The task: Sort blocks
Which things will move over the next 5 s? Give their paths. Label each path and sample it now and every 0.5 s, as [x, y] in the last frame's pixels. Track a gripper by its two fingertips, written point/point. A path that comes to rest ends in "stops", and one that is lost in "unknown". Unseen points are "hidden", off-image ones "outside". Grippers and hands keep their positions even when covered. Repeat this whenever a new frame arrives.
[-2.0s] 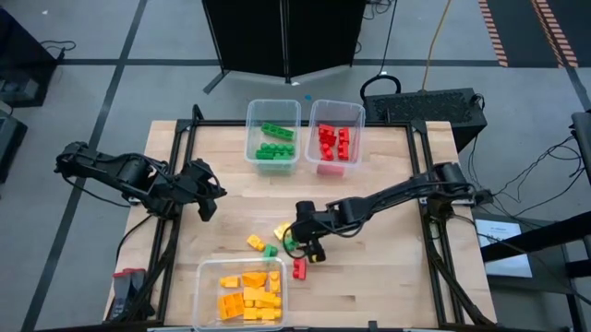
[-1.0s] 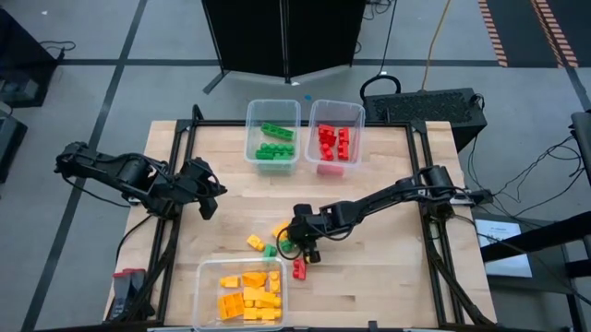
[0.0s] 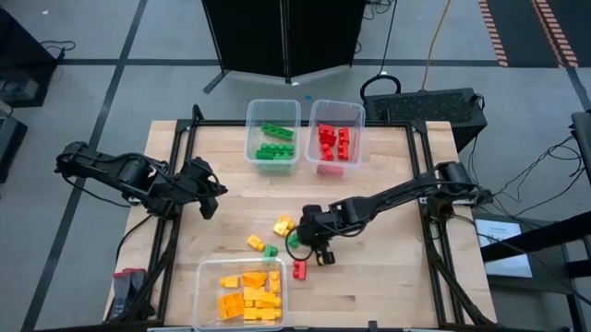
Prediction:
green block: [294, 240] [294, 240] [293, 239] [293, 239] [290, 235] [280, 229] [271, 184] [269, 141] [272, 136] [270, 148] [269, 148]
robot's right gripper: [305, 245]/[304, 242] [303, 245]/[301, 227] [301, 247]/[298, 230] [297, 243]/[295, 229] [295, 236]/[295, 236] [287, 234]/[287, 234] [275, 197]/[275, 197] [272, 142]/[272, 142] [275, 138]/[275, 135] [275, 176]/[274, 168] [296, 221]/[292, 214]

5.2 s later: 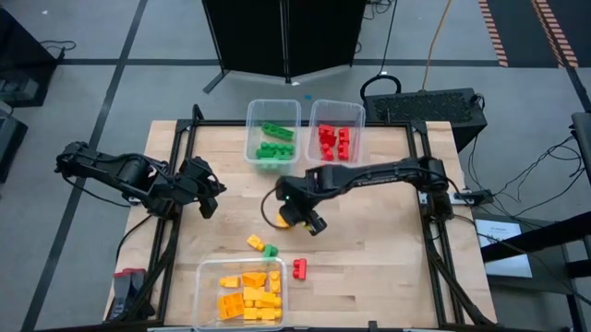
large yellow block: [284, 219] [284, 222] [281, 223] [279, 225] [277, 229] [276, 230] hidden hidden hidden hidden hidden
robot's right gripper: [295, 221]/[288, 211] [289, 224]/[277, 209] [289, 225]/[274, 214] [289, 228]/[275, 218] [292, 230]/[282, 220] [285, 222]/[278, 210] [282, 234]/[271, 215] [269, 239]/[259, 218] [273, 242]/[264, 222] [275, 239]/[268, 223] [277, 234]/[272, 221]

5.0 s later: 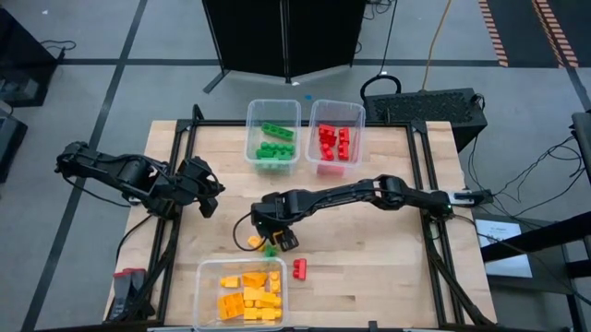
robot's right gripper: [277, 234]/[272, 221] [274, 222]/[271, 206] [248, 260]/[241, 241] [248, 283]/[243, 262] [280, 270]/[278, 248] [304, 292]/[304, 270] [297, 280]/[299, 259] [308, 260]/[311, 241] [311, 261]/[311, 240] [304, 248]/[318, 236] [296, 252]/[312, 244]

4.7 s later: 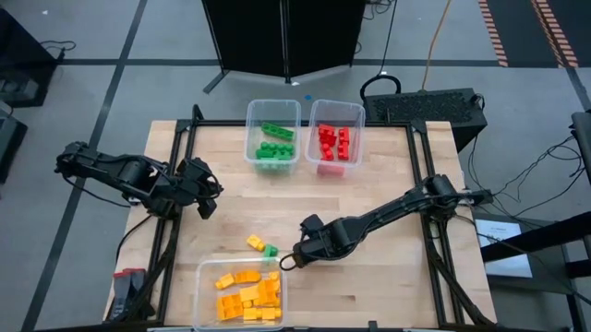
red block: hidden hidden hidden hidden [312, 238] [315, 199] [317, 161] [319, 130] hidden hidden [321, 153]
robot's right gripper: [302, 249]/[318, 239] [297, 251]/[313, 243] [304, 249]/[320, 242] [305, 244]/[322, 238] [313, 247]/[321, 244] [312, 240]/[313, 240] [320, 172]/[321, 172] [331, 118]/[331, 118] [327, 119]/[334, 114] [300, 198]/[300, 183] [294, 230]/[297, 218]

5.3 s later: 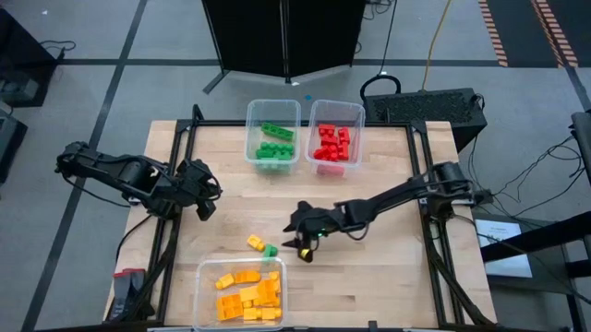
green block: [270, 252] [270, 252] [270, 252] [270, 251] [271, 251] [272, 250] [273, 243] [276, 237] [282, 232] [287, 227] [288, 226]
robot's right gripper: [283, 243]/[284, 231] [272, 256]/[269, 243] [272, 255]/[268, 242] [269, 252]/[266, 239] [266, 255]/[262, 242] [266, 257]/[262, 244] [272, 248]/[272, 237] [278, 230]/[281, 220] [285, 229]/[283, 217] [289, 228]/[284, 215] [291, 227]/[284, 211]

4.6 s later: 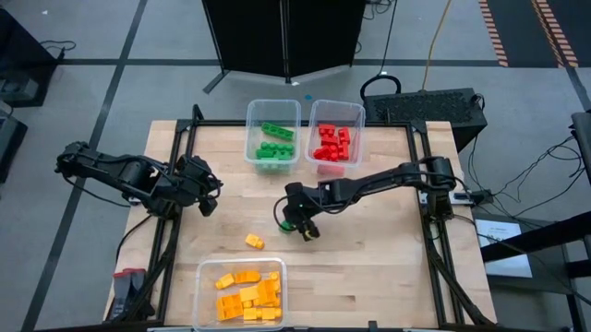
green block: [288, 226] [287, 227] [285, 224] [282, 220] [268, 167] [274, 140] [281, 146] stops
robot's right gripper: [289, 227]/[285, 212] [290, 227]/[283, 212] [293, 233]/[286, 220] [290, 228]/[288, 220] [266, 180]/[266, 170] [276, 134]/[282, 120] [274, 172]/[274, 150] [301, 238]/[298, 220] [271, 246]/[268, 228] [259, 251]/[257, 234] [255, 236]/[256, 222]

